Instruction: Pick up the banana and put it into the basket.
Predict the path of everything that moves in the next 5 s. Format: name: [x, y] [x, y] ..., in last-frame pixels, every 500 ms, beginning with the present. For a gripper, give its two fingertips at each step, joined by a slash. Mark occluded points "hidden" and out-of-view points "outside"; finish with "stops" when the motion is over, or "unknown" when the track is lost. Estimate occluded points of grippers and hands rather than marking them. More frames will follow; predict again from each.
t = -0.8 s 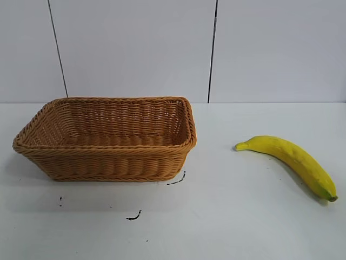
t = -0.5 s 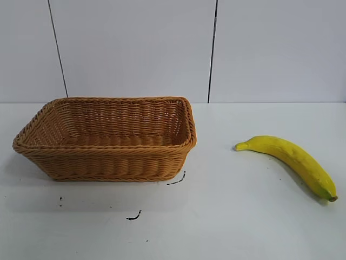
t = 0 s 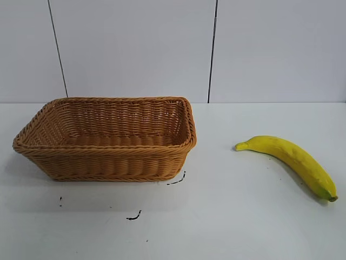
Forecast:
yellow banana: [295, 161] [295, 161] [295, 161] [295, 161] [295, 161] [295, 161] [295, 161] [295, 161] [297, 145] [292, 107] [266, 58]
black robot gripper: outside outside outside outside [299, 108]/[341, 98] [287, 128]/[331, 115] [278, 148]/[322, 135] [276, 165]/[314, 153] [283, 154]/[311, 143] [284, 116]/[308, 106] [259, 68]/[284, 59]

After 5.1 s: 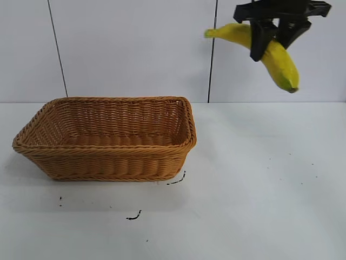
yellow banana: [262, 50] [164, 56] [112, 74] [115, 97] [114, 111] [112, 126] [111, 136] stops
black robot gripper: [255, 61]/[280, 51] [161, 67]/[182, 55] [115, 86]/[133, 71] [116, 106]/[134, 92] [117, 110]/[139, 96] [128, 90]/[165, 79] [156, 76]/[203, 69] [218, 76]/[266, 75] [275, 78]/[327, 82] [334, 81]/[345, 87] outside

